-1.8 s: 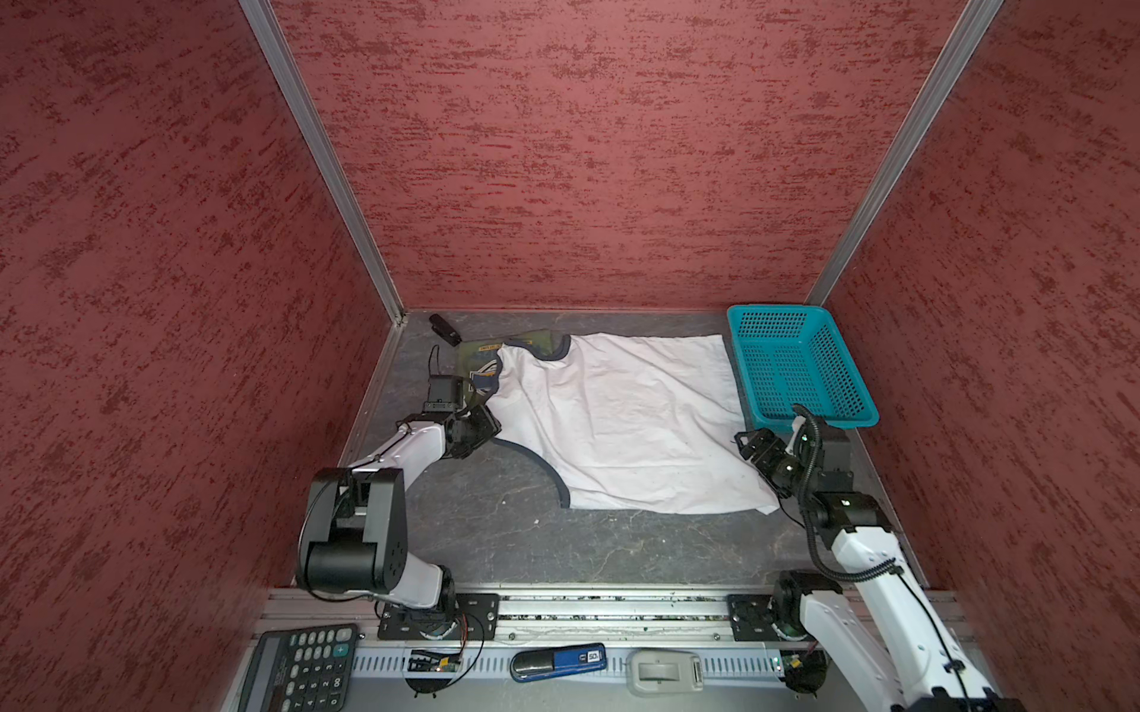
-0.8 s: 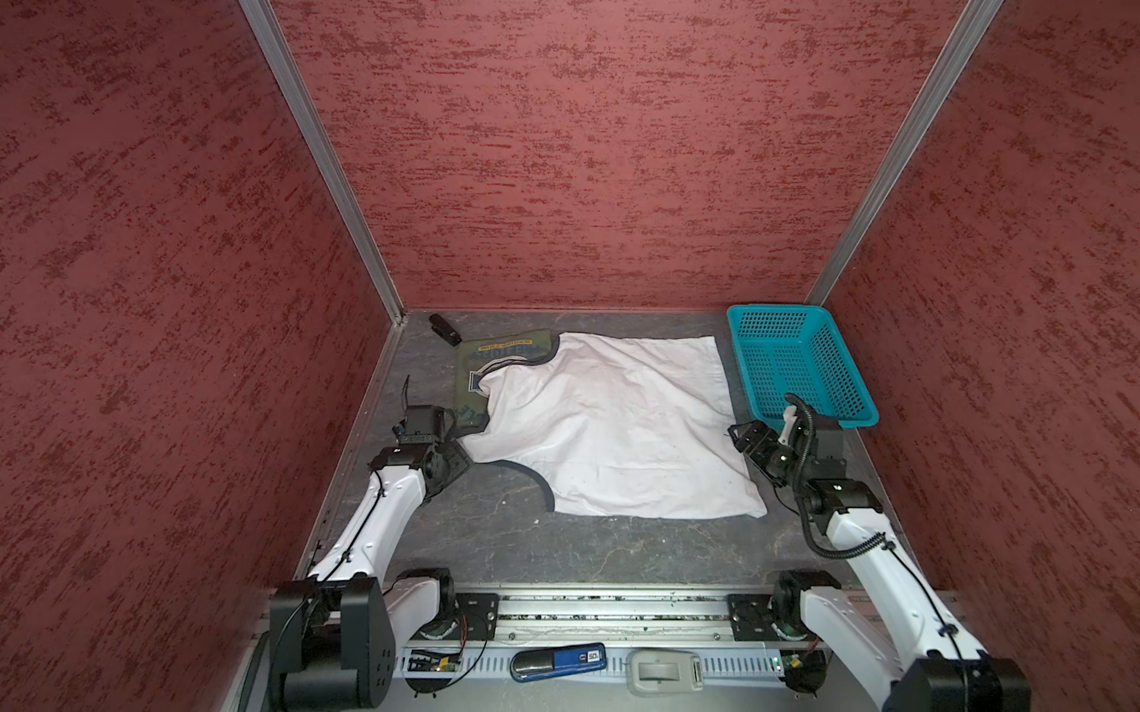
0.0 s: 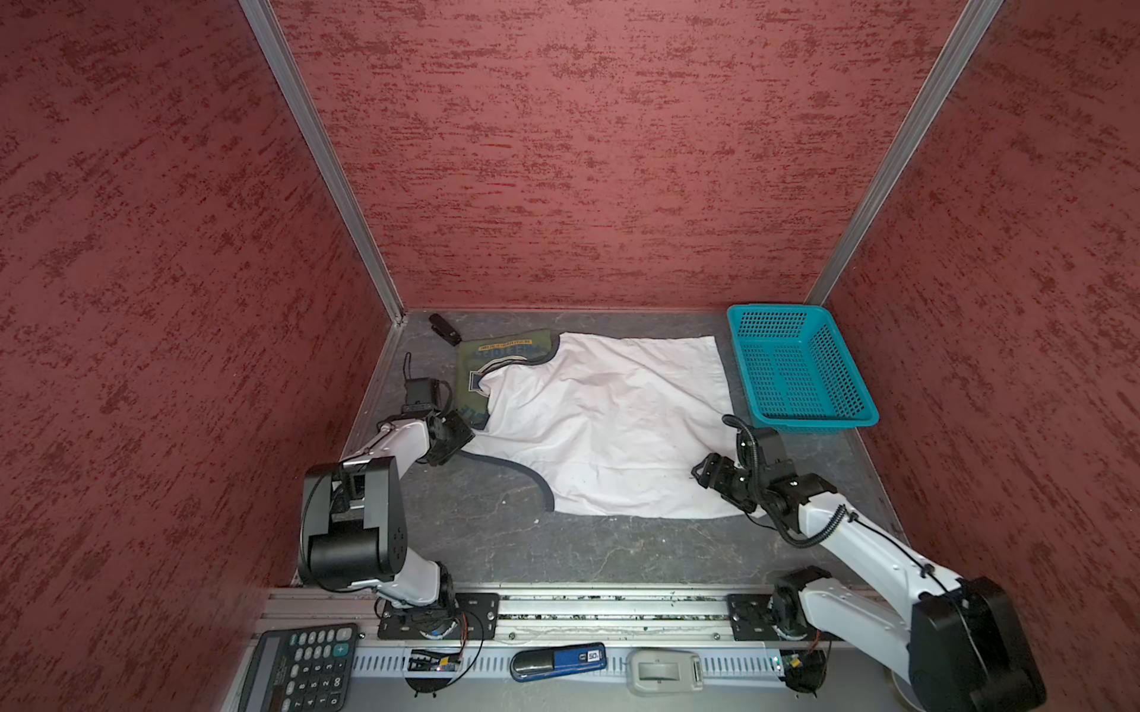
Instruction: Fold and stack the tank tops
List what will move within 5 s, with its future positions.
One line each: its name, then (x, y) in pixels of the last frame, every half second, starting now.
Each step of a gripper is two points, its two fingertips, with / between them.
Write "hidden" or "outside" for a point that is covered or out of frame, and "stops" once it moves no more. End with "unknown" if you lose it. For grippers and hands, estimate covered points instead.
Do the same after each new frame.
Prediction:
robot's left gripper: (454, 448)/(470, 435) (455, 438)/(465, 430) (453, 444)/(454, 444) (440, 475)/(462, 449) (461, 391)/(480, 377) (505, 360)/(506, 360) (513, 378)/(534, 378) (474, 372)/(496, 363) (490, 369)/(497, 366) (466, 367)/(467, 367) (452, 374)/(466, 364)
robot's right gripper: (691, 472)/(719, 489) (692, 477)/(721, 494) (717, 481)/(749, 503) (731, 477)/(766, 502) (729, 464)/(764, 488) (727, 466)/(762, 489) (724, 466)/(759, 489) (723, 468)/(758, 490) (718, 472)/(753, 494) (719, 478)/(755, 499) (718, 428)/(754, 447)

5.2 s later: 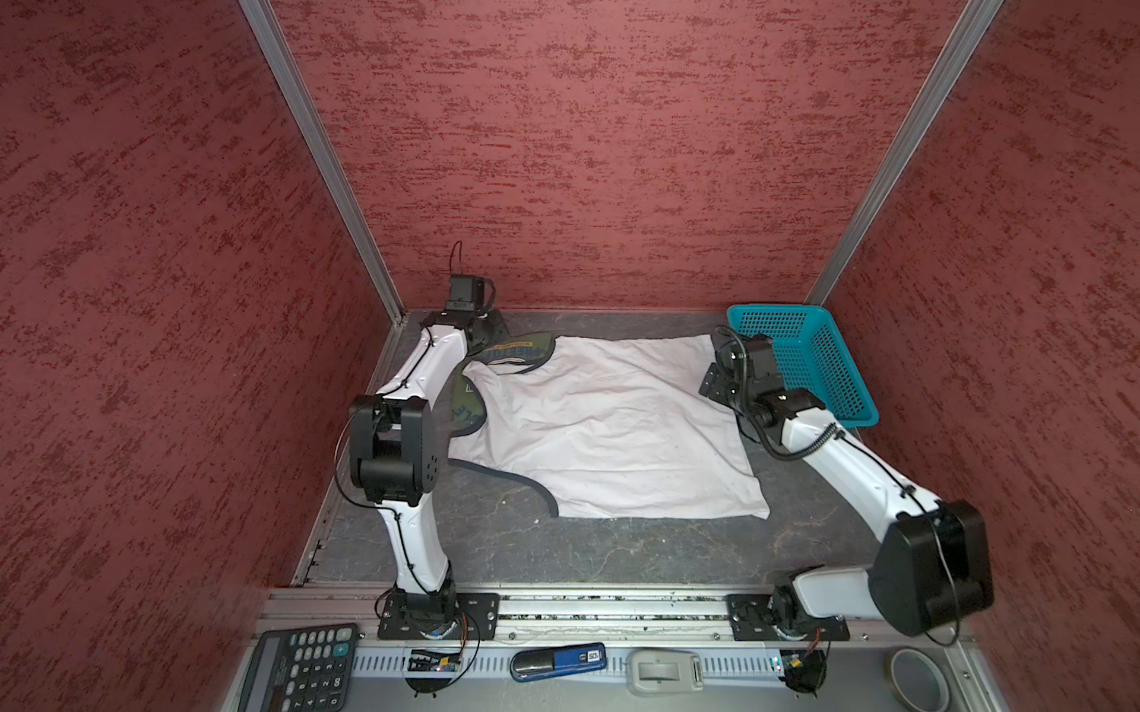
robot's left gripper: (486, 338)/(504, 330) (556, 327)/(574, 325) (556, 332)/(576, 330) (558, 340)/(573, 338) (566, 344)/(569, 344) (571, 335)/(571, 335) (568, 342)/(568, 342) (566, 360)/(567, 360) (561, 374)/(578, 374) (569, 374)/(588, 373) (560, 404)/(580, 403)
robot's right gripper: (707, 378)/(742, 393) (686, 341)/(715, 350) (683, 334)/(711, 342) (683, 330)/(712, 337) (690, 335)/(712, 341) (704, 344)/(706, 344) (718, 341)/(721, 342) (725, 363)/(733, 365) (719, 361)/(737, 369) (689, 356)/(707, 363) (701, 392)/(720, 399)

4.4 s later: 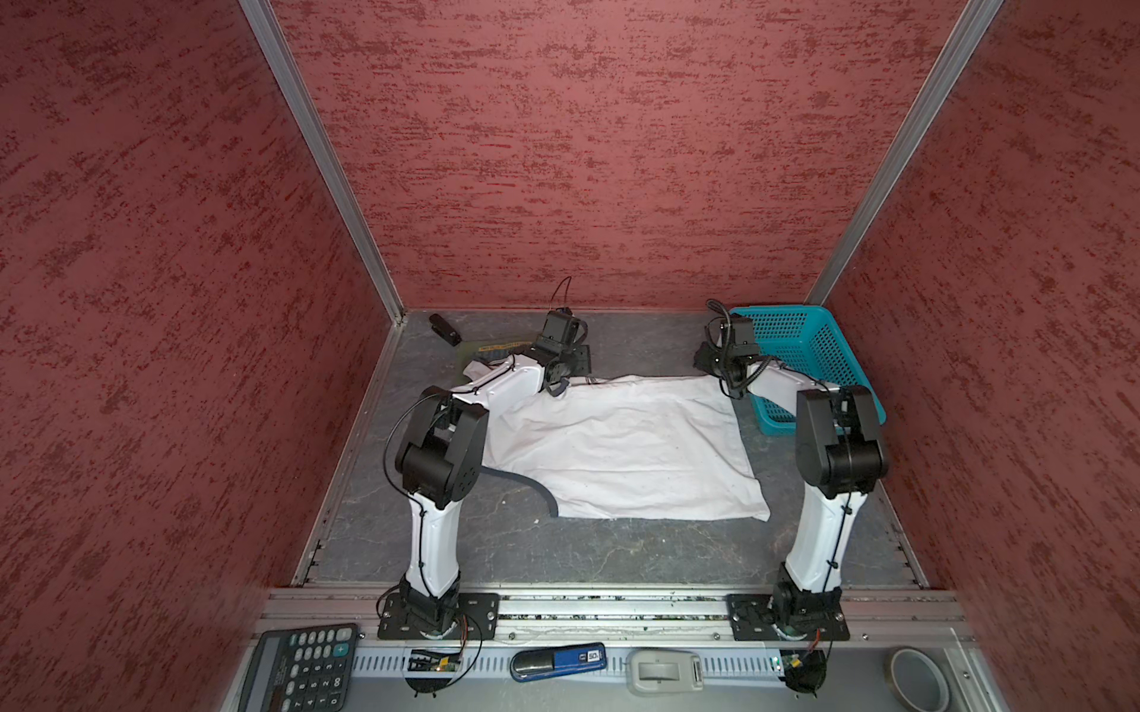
robot's left gripper: (569, 360)/(589, 359) (561, 398)/(580, 397) (560, 415)/(580, 415) (570, 389)/(590, 389) (557, 409)/(577, 408) (555, 410)/(575, 408) (548, 407)/(567, 404) stops
robot's right gripper: (696, 355)/(713, 362) (696, 385)/(715, 392) (711, 391)/(731, 399) (696, 379)/(717, 387) (710, 422)/(728, 428) (713, 383)/(736, 393) (714, 394)/(729, 400) (717, 397)/(727, 401) (705, 396)/(719, 402) (719, 400)/(721, 400) (723, 429)/(735, 434)

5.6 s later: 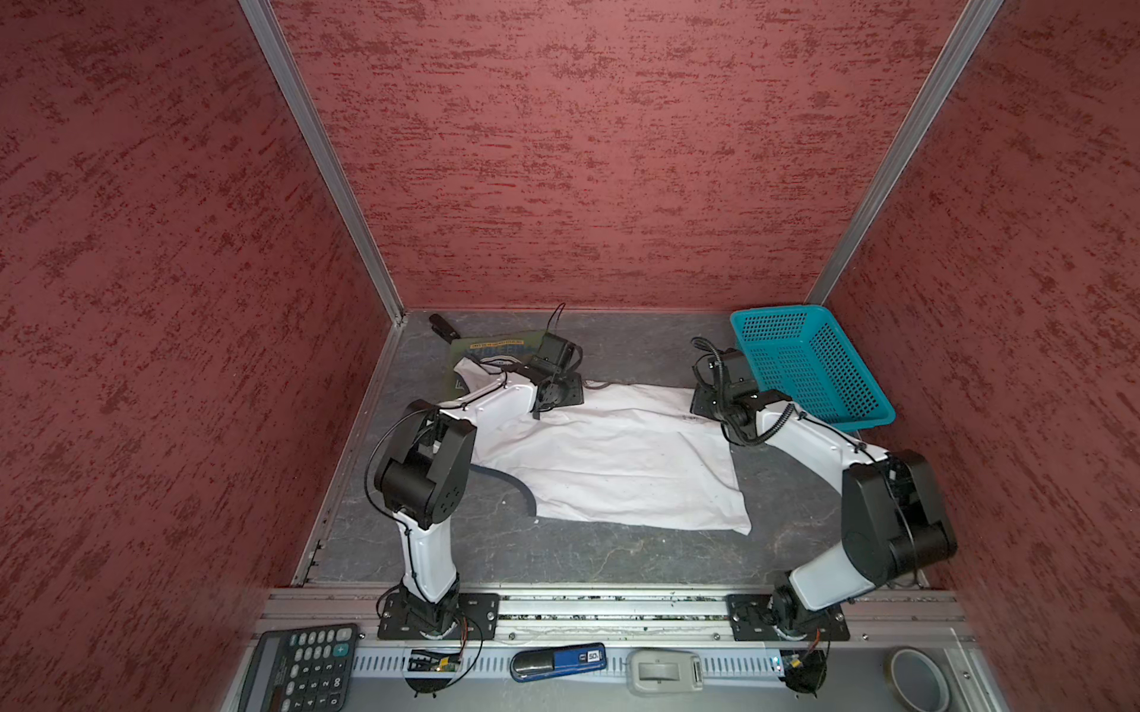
robot's left gripper: (557, 395)/(579, 392) (552, 409)/(575, 406) (551, 415)/(573, 412) (551, 415)/(574, 412) (551, 416)/(574, 413) (526, 385)/(554, 376) (475, 365)/(499, 350) (465, 369)/(488, 356) (471, 367)/(479, 363) (464, 358)/(465, 358) (450, 356)/(468, 346)
robot's right gripper: (695, 399)/(719, 405) (700, 425)/(725, 432) (711, 431)/(716, 432) (719, 399)/(722, 399) (718, 419)/(738, 423) (701, 387)/(735, 395) (679, 414)/(711, 420) (678, 423)/(709, 429) (678, 422)/(709, 429) (688, 428)/(720, 436) (704, 422)/(736, 432)

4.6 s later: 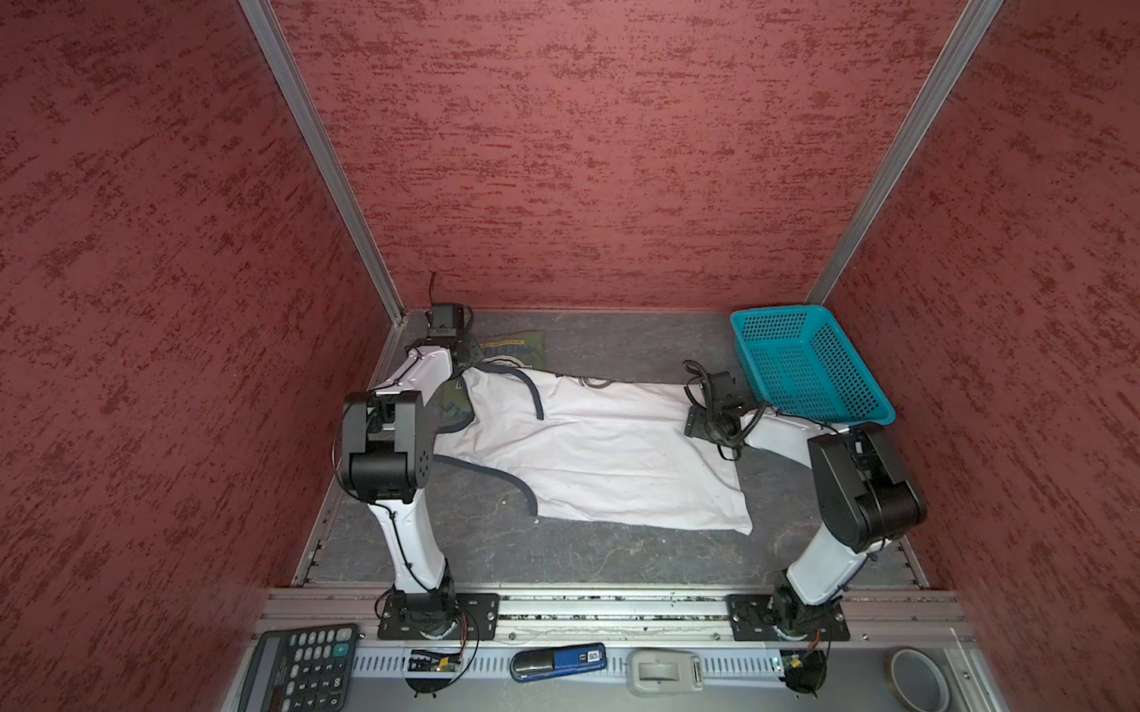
robot's right gripper: (692, 425)/(724, 434) (703, 417)/(735, 427) (691, 412)/(722, 420) (691, 422)/(722, 430) (690, 422)/(721, 430) (688, 418)/(718, 426) (698, 410)/(728, 420) (693, 400)/(724, 409) (563, 404)/(590, 400) (542, 407)/(560, 403) (552, 408)/(556, 408)

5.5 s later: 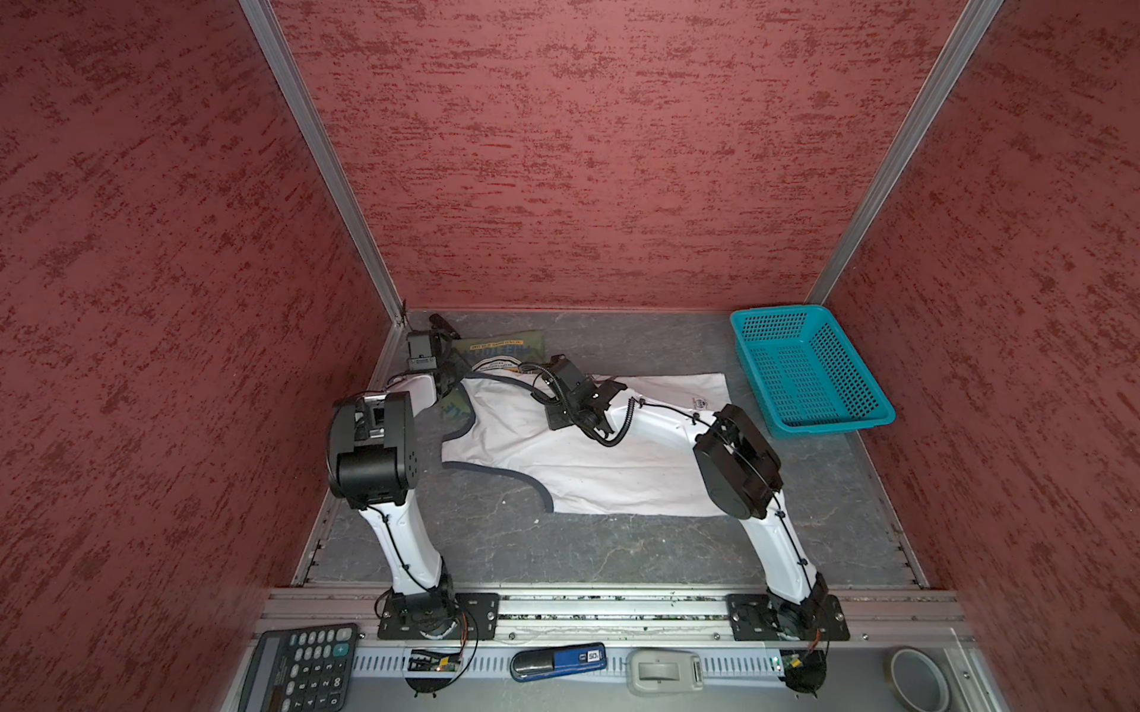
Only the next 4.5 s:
robot's left gripper: (458, 366)/(459, 366) (444, 379)/(453, 368) (434, 367)/(447, 352) (469, 364)/(476, 357) (453, 370)/(466, 356) (502, 437)/(524, 426) (547, 516)/(570, 511) (549, 514)/(569, 506) (558, 500)/(560, 499) (562, 444)/(564, 443)
robot's right gripper: (557, 410)/(557, 410) (554, 418)/(557, 417) (558, 422)/(579, 416) (609, 433)/(632, 430) (664, 446)/(690, 449) (725, 486)/(748, 500) (741, 506)/(759, 523) (740, 501)/(756, 517) (746, 499)/(747, 500) (739, 446)/(740, 446)

